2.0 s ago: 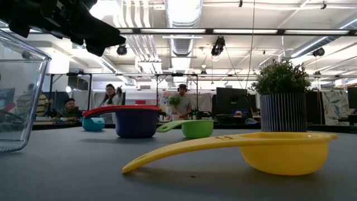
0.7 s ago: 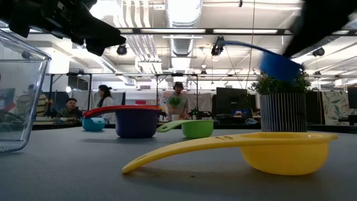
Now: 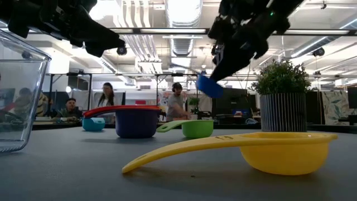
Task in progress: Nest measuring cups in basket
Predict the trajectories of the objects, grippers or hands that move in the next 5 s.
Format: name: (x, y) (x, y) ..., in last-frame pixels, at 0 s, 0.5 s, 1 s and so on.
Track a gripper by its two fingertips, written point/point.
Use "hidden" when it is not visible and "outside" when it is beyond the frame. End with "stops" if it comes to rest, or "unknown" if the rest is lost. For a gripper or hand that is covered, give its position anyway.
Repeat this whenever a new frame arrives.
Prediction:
blue measuring cup: (204, 85) (199, 98) (194, 111) (189, 123) stops
robot's left gripper: (124, 44)/(119, 39) (124, 46)/(118, 41) (123, 48)/(118, 44) (123, 49)/(118, 45) (123, 49)/(118, 44) (125, 44)/(120, 38) (125, 43)/(120, 37) (126, 43)/(122, 37) (126, 46)/(122, 40) (128, 55)/(124, 50) (128, 55)/(125, 50)
robot's right gripper: (206, 83)/(206, 83) (193, 100)/(193, 100) (190, 111)/(190, 111) (193, 84)/(192, 87) (208, 59)/(206, 63) (222, 58)/(221, 63) (220, 83)/(219, 87) (219, 74)/(217, 81) (254, 84)/(249, 94) (262, 100)/(258, 106) (272, 146)/(268, 147)

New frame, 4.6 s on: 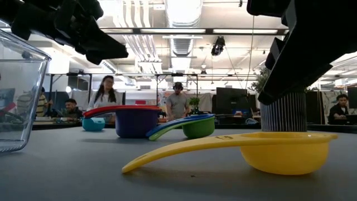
yellow measuring cup: (257, 152) (256, 151) (263, 140) (221, 107) (186, 94) (187, 117) (188, 121) stops
robot's left gripper: (128, 55)/(125, 50) (128, 56)/(125, 51) (128, 56)/(125, 51) (128, 55)/(125, 51) (127, 57)/(124, 53) (127, 58)/(124, 55) (118, 79)/(117, 76) (112, 85)/(114, 83) (95, 100)/(98, 100) (98, 108)/(103, 110) (100, 117)/(106, 118)
robot's right gripper: (262, 101)/(259, 108) (272, 145)/(267, 146) (280, 152)/(280, 152) (215, 108)/(215, 108) (192, 100)/(192, 100) (194, 111)/(194, 110) (202, 91)/(202, 91) (197, 57)/(197, 58) (200, 43)/(199, 45) (200, 43)/(199, 45) (205, 42)/(204, 44)

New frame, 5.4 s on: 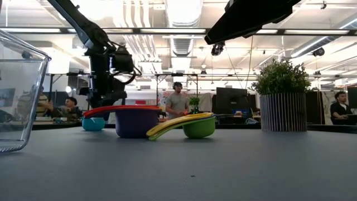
teal measuring cup: (93, 124) (93, 121) (100, 87) (109, 73) (122, 86) (130, 98) (130, 109) (130, 113) stops
robot's left gripper: (101, 120)/(105, 121) (98, 120)/(98, 120) (99, 83)/(99, 83) (109, 60)/(109, 60) (120, 86)/(120, 86) (125, 92)/(125, 92) (123, 87)/(115, 86) (117, 16)/(112, 8) (109, 23)/(103, 13) (109, 24)/(103, 15) (110, 27)/(105, 18)
robot's right gripper: (205, 41)/(204, 44) (205, 42)/(204, 44) (202, 45)/(202, 46) (201, 43)/(201, 43) (201, 43)/(202, 44) (206, 51)/(206, 51) (206, 51)/(206, 51) (189, 58)/(189, 60) (171, 72)/(173, 74) (172, 105)/(173, 104) (170, 130)/(168, 126)

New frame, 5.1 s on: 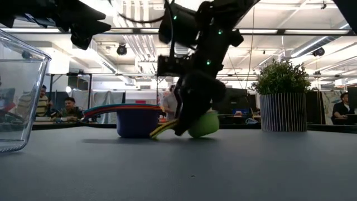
blue measuring cup: (194, 122) (200, 124) (179, 102) (157, 80) (136, 71) (132, 101) (132, 108) stops
green measuring cup: (195, 126) (201, 128) (178, 105) (156, 82) (134, 73) (132, 104) (132, 110) stops
yellow measuring cup: (192, 119) (199, 121) (178, 99) (157, 77) (136, 68) (131, 97) (131, 105) stops
robot's left gripper: (110, 28)/(106, 19) (111, 29)/(106, 20) (111, 30)/(107, 21) (111, 25)/(107, 16) (97, 15)/(92, 6) (93, 17)/(87, 7) (95, 24)/(90, 15) (99, 36)/(95, 28) (105, 45)/(102, 37) (112, 61)/(105, 52) (111, 103)/(103, 101)
robot's right gripper: (174, 137)/(172, 132) (177, 141)/(175, 137) (186, 136)/(183, 133) (153, 79)/(153, 79) (110, 68)/(113, 68) (106, 95)/(110, 95) (119, 79)/(125, 82) (130, 80)/(133, 83) (160, 0)/(160, 13) outside/(188, 7) outside

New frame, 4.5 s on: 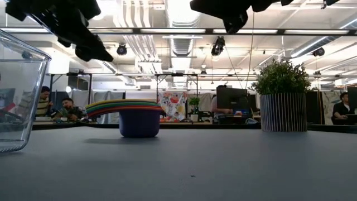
blue measuring cup: (132, 108) (132, 108) (135, 108) (132, 100) (110, 73) (80, 53) (49, 32) (27, 17) hidden hidden hidden
green measuring cup: (132, 111) (132, 111) (135, 110) (132, 102) (109, 76) (79, 55) (48, 34) (25, 18) hidden hidden hidden
yellow measuring cup: (131, 105) (131, 105) (133, 104) (131, 97) (110, 70) (80, 49) (50, 28) (27, 108) (8, 133) stops
teal measuring cup: (132, 113) (132, 113) (135, 113) (132, 105) (109, 78) (78, 57) (47, 36) (22, 18) hidden hidden hidden
purple measuring cup: (134, 122) (134, 122) (136, 121) (133, 113) (110, 86) (78, 64) (46, 43) (19, 20) (49, 20) (54, 24) (55, 25)
red measuring cup: (132, 117) (132, 117) (135, 116) (132, 108) (109, 81) (78, 60) (47, 39) (24, 19) (51, 19) (56, 21) (57, 22)
robot's left gripper: (112, 61)/(105, 52) (111, 103)/(103, 101) (117, 118)/(110, 120) (114, 117)/(109, 117) (94, 77)/(88, 74) (61, 56)/(53, 52) (33, 48)/(21, 43) (10, 34)/(8, 33) (45, 31)/(45, 30) (49, 33)/(48, 33) (51, 32)/(51, 32)
robot's right gripper: outside/(188, 7) outside outside outside outside outside outside outside outside/(187, 5) outside/(136, 6) (89, 3)/(97, 20)

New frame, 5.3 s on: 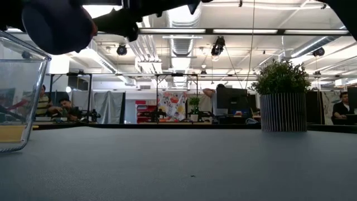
blue measuring cup: hidden hidden (60, 37) (113, 82) (139, 104) (138, 107) stops
green measuring cup: hidden (51, 22) (59, 40) (112, 84) (139, 107) (138, 109) stops
teal measuring cup: hidden (51, 25) (59, 42) (112, 86) (139, 109) (138, 112) stops
purple measuring cup: (55, 26) (50, 34) (58, 49) (112, 93) (141, 117) (140, 120) stops
red measuring cup: (57, 23) (51, 30) (59, 45) (111, 89) (140, 113) (138, 115) stops
robot's left gripper: (51, 32)/(50, 32) (50, 34)/(49, 34) (53, 33)/(45, 31) (40, 40)/(23, 34) (11, 78)/outside (21, 80)/(3, 74) (19, 83)/(1, 78) (64, 42)/(58, 37) (74, 23)/(72, 17) (46, 66)/(36, 61) (52, 81)/(43, 77)
robot's right gripper: (76, 4)/(87, 25) (56, 22)/(63, 34) (68, 35)/(69, 37) (126, 89)/(127, 89) (140, 111)/(141, 111) (141, 114)/(142, 113) (139, 114)/(140, 112) (118, 78)/(122, 80) (70, 76)/(78, 78) (86, 50)/(92, 53) (91, 36)/(97, 39)

